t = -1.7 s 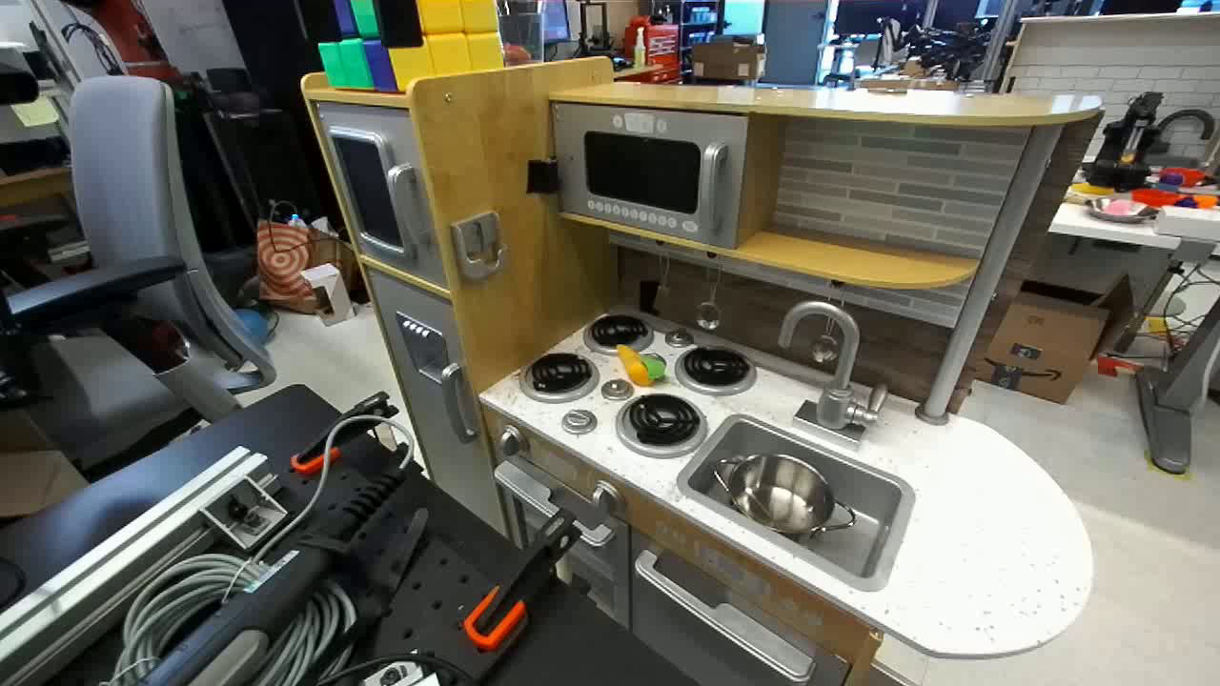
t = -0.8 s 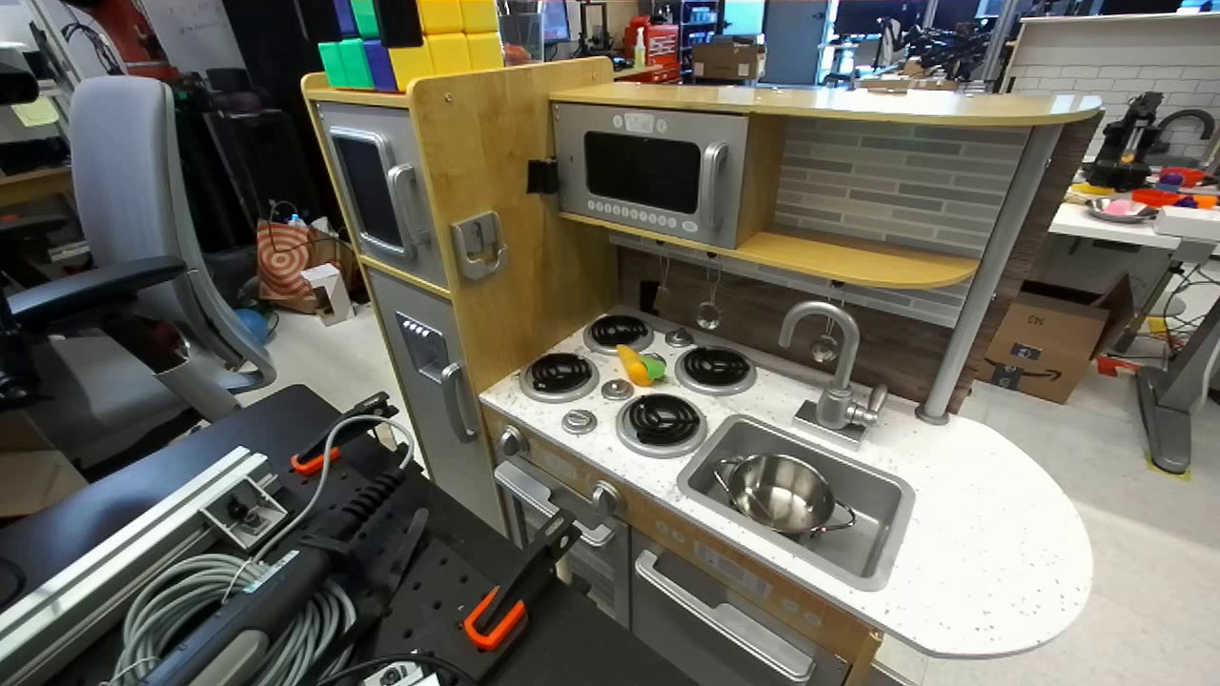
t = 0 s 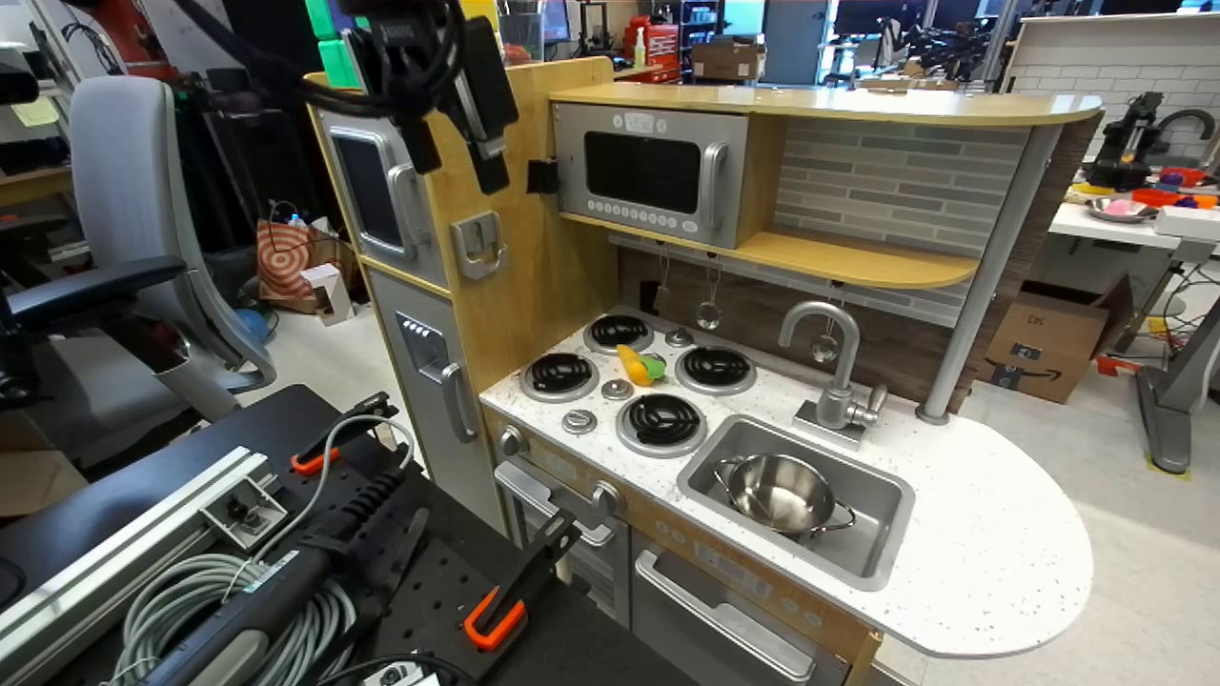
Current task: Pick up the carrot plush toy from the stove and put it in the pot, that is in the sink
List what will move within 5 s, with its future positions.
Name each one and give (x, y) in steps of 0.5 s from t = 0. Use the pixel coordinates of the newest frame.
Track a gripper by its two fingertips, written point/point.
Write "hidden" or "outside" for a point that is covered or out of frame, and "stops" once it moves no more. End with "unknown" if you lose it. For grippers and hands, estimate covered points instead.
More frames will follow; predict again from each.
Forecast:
gripper: (497, 190)/(435, 173) (545, 269)/(490, 252) (552, 266)/(486, 253) (467, 203)/(396, 194) (425, 180)/(342, 161) (459, 223)/(374, 218) (573, 263)/(500, 283) (633, 327)/(572, 352) (665, 345)/(608, 367) (651, 330)/(599, 358) (641, 327)/(594, 359)

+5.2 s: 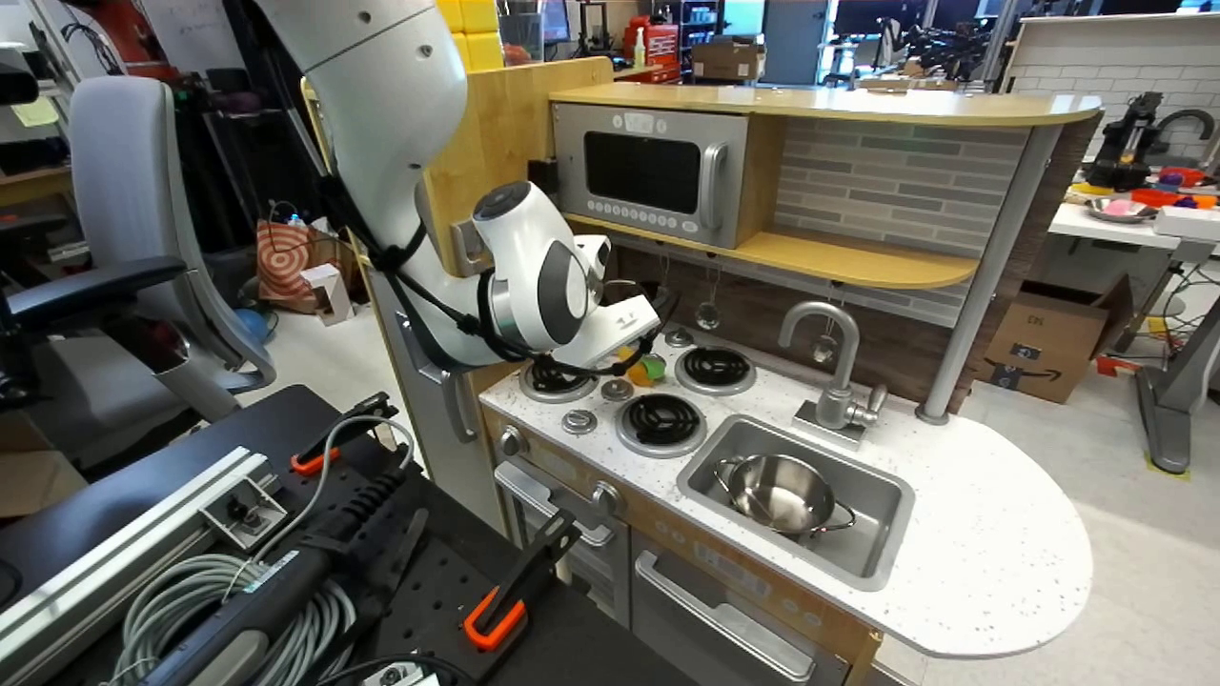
orange carrot plush toy: (639, 366) (639, 366) (639, 366) (639, 366) (639, 366) (639, 366) (637, 366) (635, 364) (645, 366) (697, 389) (744, 456)
gripper: (641, 343)/(596, 373) (652, 355)/(608, 383) (656, 357)/(610, 382) (686, 322)/(641, 347) (671, 329)/(623, 346) (654, 341)/(605, 351) (641, 357)/(605, 362) (630, 363)/(623, 365) (640, 364)/(638, 365) (687, 374)/(685, 374) (752, 450)/(750, 450)

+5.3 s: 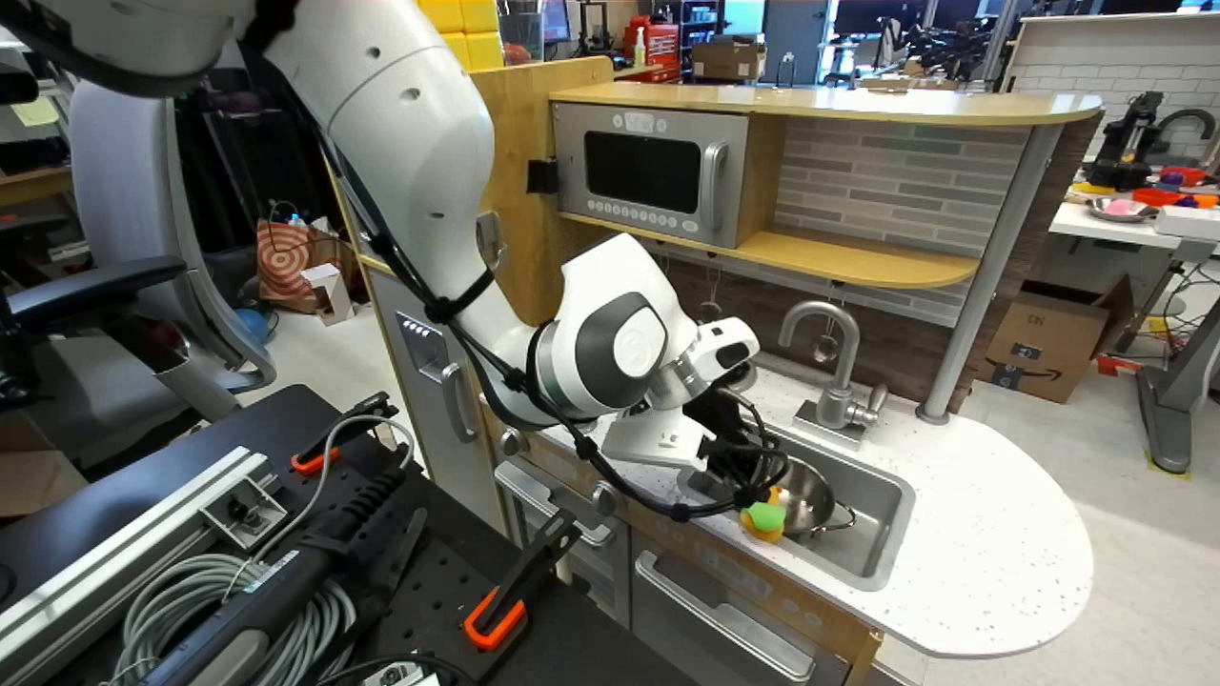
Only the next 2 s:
orange carrot plush toy: (764, 511) (828, 519) (839, 494) (812, 490) (785, 486)
gripper: (762, 498)/(760, 497) (832, 508)/(830, 507) (842, 487)/(841, 486) (806, 460)/(804, 459) (768, 454)/(755, 443)

